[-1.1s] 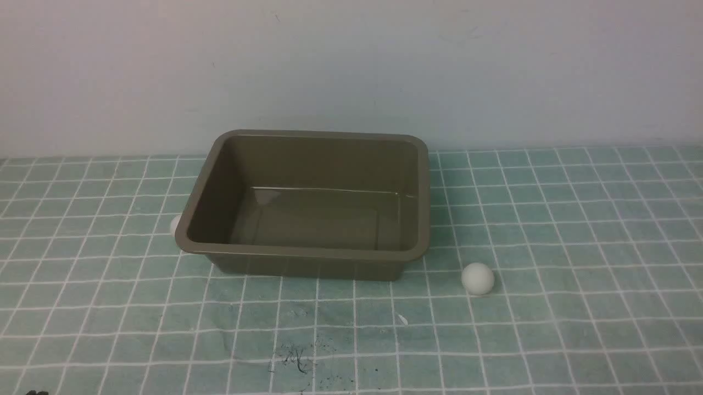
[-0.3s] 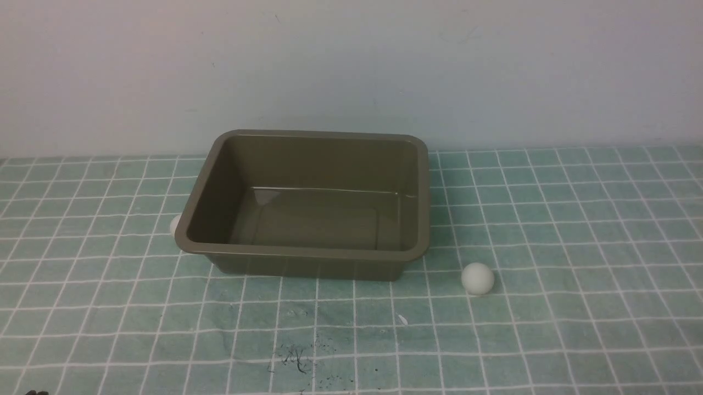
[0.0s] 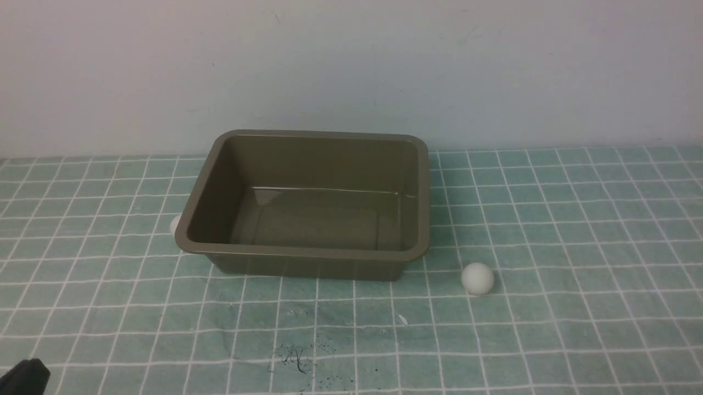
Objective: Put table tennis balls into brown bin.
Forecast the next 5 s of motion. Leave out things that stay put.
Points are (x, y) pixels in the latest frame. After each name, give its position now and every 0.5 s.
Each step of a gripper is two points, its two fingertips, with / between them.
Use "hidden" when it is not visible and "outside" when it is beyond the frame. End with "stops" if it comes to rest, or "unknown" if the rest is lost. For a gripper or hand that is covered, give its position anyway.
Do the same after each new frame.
white table tennis ball: (185, 226) (185, 226) (185, 226) (185, 226) (175, 224) (165, 222) (224, 192) (285, 233) (290, 255) (281, 253) (263, 252)
white table tennis ball: (478, 279) (478, 279) (478, 279) (478, 279) (478, 279) (478, 279) (478, 279) (478, 279) (462, 215) (420, 152) (323, 239)
robot's left gripper: (35, 374)/(35, 374) outside (110, 214)/(110, 214) (158, 194)/(158, 194) (173, 204)/(190, 203) (166, 230)/(189, 228) (226, 137)/(248, 141) (238, 136)/(253, 140) (52, 158)/(52, 158) outside outside
robot's right gripper: outside outside outside outside outside outside outside (544, 244)/(558, 242) (459, 280)/(489, 271) (381, 104)/(409, 102) outside

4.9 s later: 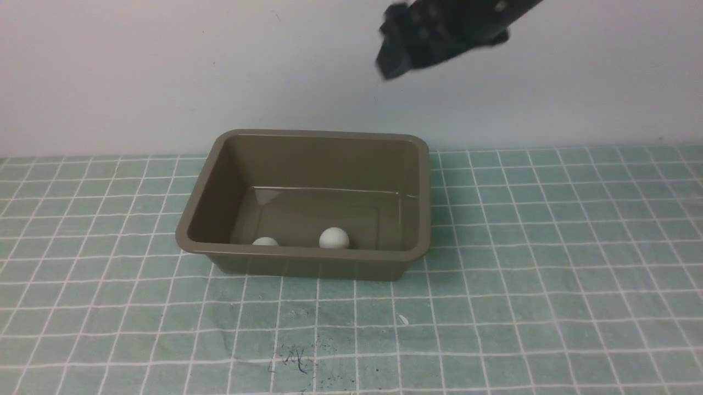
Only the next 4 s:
white table tennis ball: (334, 241) (279, 228) (254, 225) (244, 225) stops
robot's right gripper: (391, 56)/(435, 47) outside outside outside outside outside outside outside outside

